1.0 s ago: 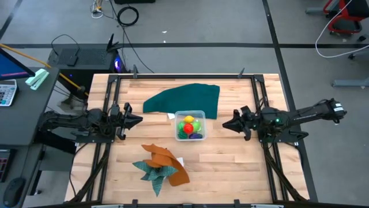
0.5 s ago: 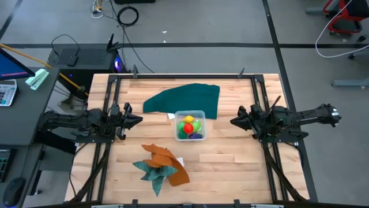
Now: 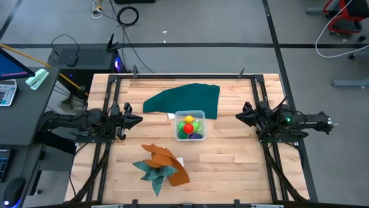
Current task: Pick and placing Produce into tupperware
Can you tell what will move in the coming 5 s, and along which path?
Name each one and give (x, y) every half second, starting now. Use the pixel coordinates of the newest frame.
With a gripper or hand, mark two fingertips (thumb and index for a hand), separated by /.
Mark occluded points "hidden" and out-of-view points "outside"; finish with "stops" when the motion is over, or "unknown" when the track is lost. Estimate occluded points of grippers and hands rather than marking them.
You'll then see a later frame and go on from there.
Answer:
robot's right gripper: (236, 116)/(236, 116) (234, 119)/(234, 119) (233, 118)/(233, 118) (231, 120)/(231, 120) (230, 121)/(230, 121) (229, 125)/(229, 125) (229, 129)/(229, 129) stops

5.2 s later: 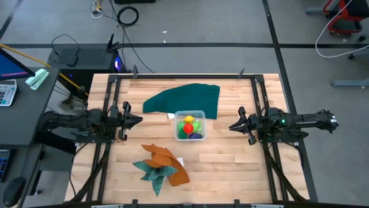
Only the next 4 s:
human hand: outside outside outside outside (0, 185)/(3, 177) outside (0, 192)/(5, 185) stops

